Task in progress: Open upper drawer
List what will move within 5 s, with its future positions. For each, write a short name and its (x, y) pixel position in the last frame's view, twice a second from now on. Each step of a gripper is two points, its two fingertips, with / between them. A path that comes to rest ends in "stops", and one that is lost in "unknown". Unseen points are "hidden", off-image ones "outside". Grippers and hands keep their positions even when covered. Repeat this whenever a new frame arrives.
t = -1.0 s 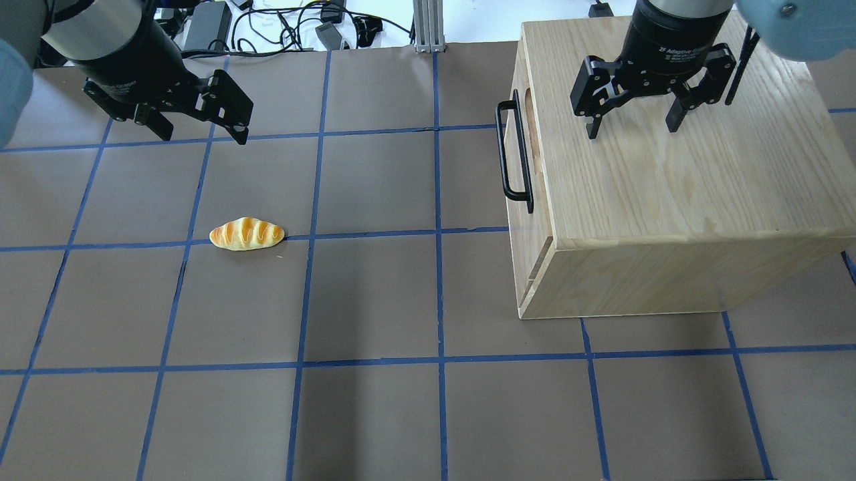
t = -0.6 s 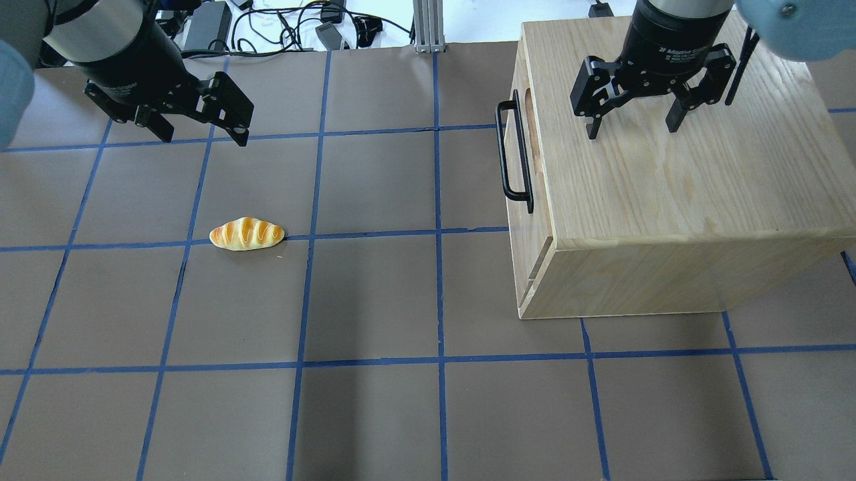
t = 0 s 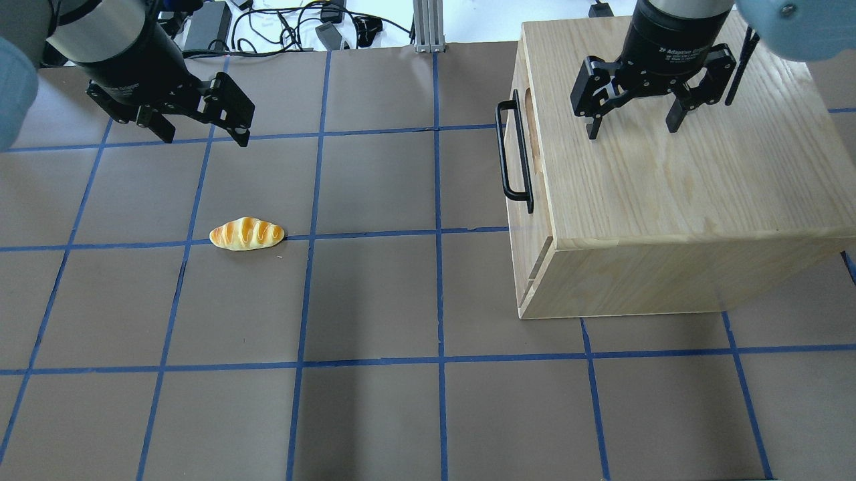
wooden upper drawer with black handle: (626, 156) (626, 156) (626, 156) (626, 156) (626, 156) (626, 156) (626, 156) (626, 156) (608, 157) (583, 158) (548, 160)
robot's left gripper: (175, 137)/(244, 140) (188, 140)/(255, 139) (257, 132)/(316, 119) (368, 134)/(421, 109) (425, 148)/(478, 122) (445, 157)/(497, 134) (451, 163)/(503, 141) (457, 169)/(510, 150) (438, 170)/(491, 159) (417, 166)/(470, 154) (378, 161)/(430, 149)

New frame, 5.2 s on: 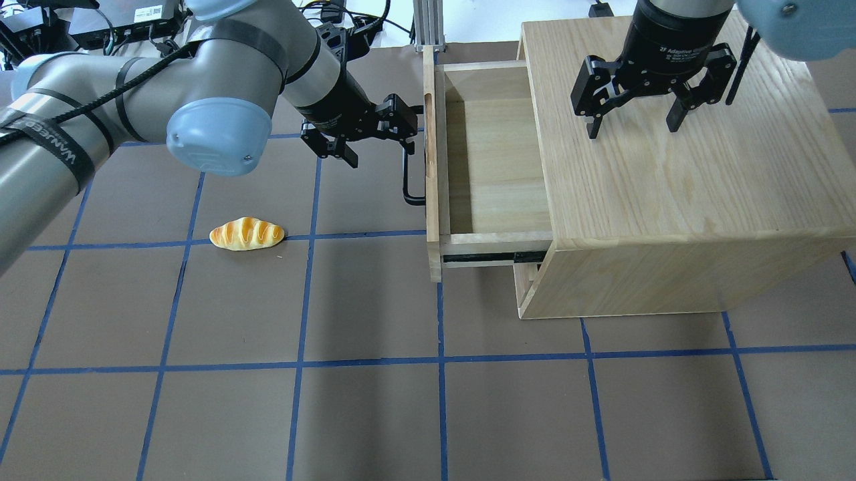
wooden upper drawer with black handle: (530, 160) (504, 162) (482, 162) (466, 163) stops
robot's left gripper: (359, 162)/(411, 150) (332, 171)/(385, 159) (300, 174)/(353, 164) (276, 170)/(330, 158) (197, 154)/(261, 146) (156, 149)/(230, 146) (153, 141)/(227, 138) (155, 135)/(228, 133) (153, 125)/(227, 123) stops

